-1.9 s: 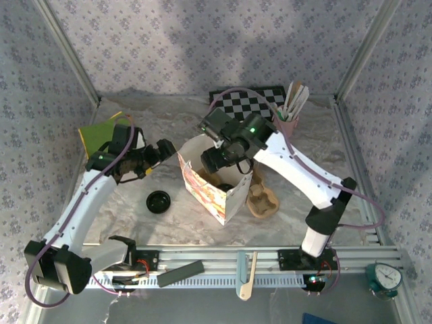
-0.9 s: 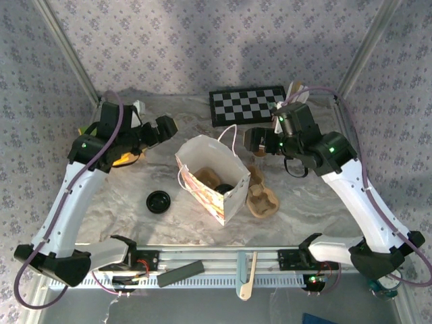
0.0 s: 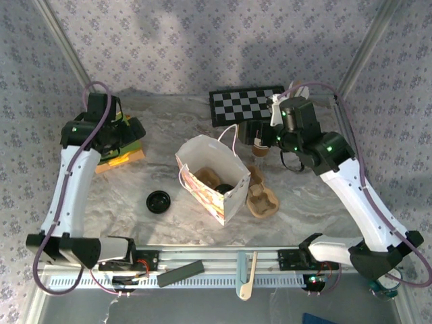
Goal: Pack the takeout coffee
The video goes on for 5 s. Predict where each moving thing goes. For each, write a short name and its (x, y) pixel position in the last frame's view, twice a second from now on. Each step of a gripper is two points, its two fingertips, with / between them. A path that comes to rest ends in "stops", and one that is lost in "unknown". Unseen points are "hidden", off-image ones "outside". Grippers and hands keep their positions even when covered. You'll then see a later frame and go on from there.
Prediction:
robot's left gripper: (114, 145)/(137, 132) (122, 145)/(142, 134) (119, 143)/(133, 136) (112, 144)/(123, 138) (116, 150)/(123, 146) (118, 146)/(118, 146) (113, 139)/(113, 139) (112, 146)/(122, 141) (112, 147)/(124, 142) (119, 148)/(120, 148) (113, 142)/(114, 142)
robot's right gripper: (242, 129)/(268, 128) (263, 123)/(288, 128) (254, 126)/(277, 130) (246, 126)/(269, 130) (245, 126)/(268, 130) (245, 126)/(268, 130) (244, 127)/(267, 130) stops

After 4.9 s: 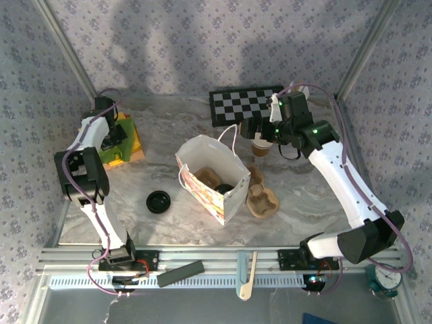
green napkin: (111, 140) (111, 129) (115, 123) (114, 131) (112, 142) (115, 143) stops
white wrapped straw: hidden hidden hidden hidden (294, 105) hidden hidden hidden (294, 107) (272, 106) (226, 133)
robot's left gripper: (115, 145)/(115, 144) (114, 132)/(114, 132) (117, 122)/(117, 122) (114, 136)/(115, 136) (111, 146)/(119, 142) (118, 132)/(132, 124) (125, 126)/(140, 117) (126, 127)/(141, 118) (126, 127)/(141, 118) (125, 128)/(140, 118) (123, 130)/(138, 120)
robot's right gripper: (243, 129)/(266, 132) (245, 129)/(268, 132) (246, 131)/(269, 134) (257, 127)/(281, 133) (290, 122)/(302, 129) (288, 114)/(298, 119) (293, 115)/(294, 116) (296, 112)/(296, 112) (306, 106)/(306, 106) (294, 100)/(294, 100) (240, 137)/(240, 137)

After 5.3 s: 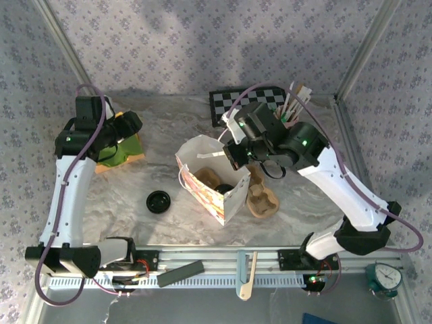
green napkin: (116, 143) (116, 143) (116, 143) (116, 143) (116, 143) (114, 142) (122, 136) (146, 120) (173, 114) (210, 145) (210, 151)
white wrapped straw: (215, 154) (214, 184) (218, 182) stops
robot's left gripper: (122, 132)/(137, 122) (122, 139)/(138, 129) (120, 150)/(134, 140) (113, 154)/(128, 145) (112, 149)/(125, 142) (120, 147)/(121, 147) (113, 138)/(113, 138) (129, 124)/(129, 124) (178, 120)/(178, 120) (204, 151)/(204, 151) (206, 163)/(206, 163)
robot's right gripper: (227, 150)/(227, 150) (203, 160)/(213, 153) (211, 143)/(237, 130) (227, 132)/(254, 124) (232, 129)/(258, 123) (231, 130)/(257, 124) (231, 129)/(257, 124) (243, 132)/(270, 128) (253, 138)/(280, 137) (255, 142)/(283, 140) (255, 143)/(283, 141)

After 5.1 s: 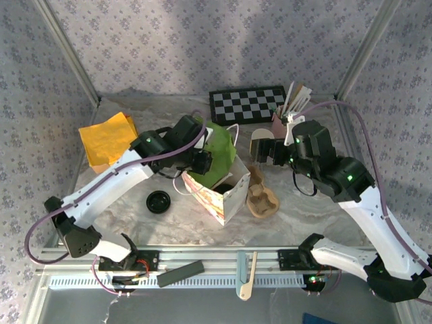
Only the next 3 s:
green napkin: (210, 152) (214, 162) (215, 167) stops
robot's left gripper: (206, 164)/(208, 165) (201, 159)/(216, 164) (163, 133)/(191, 132) (113, 162)/(139, 152) (102, 174)/(126, 165) (116, 158)/(139, 154) (122, 157)/(144, 154)
robot's right gripper: (255, 143)/(283, 141) (255, 144)/(283, 142) (268, 142)/(296, 145) (305, 168)/(330, 179) (311, 167)/(334, 177) (297, 153)/(320, 158) (290, 155)/(314, 157)

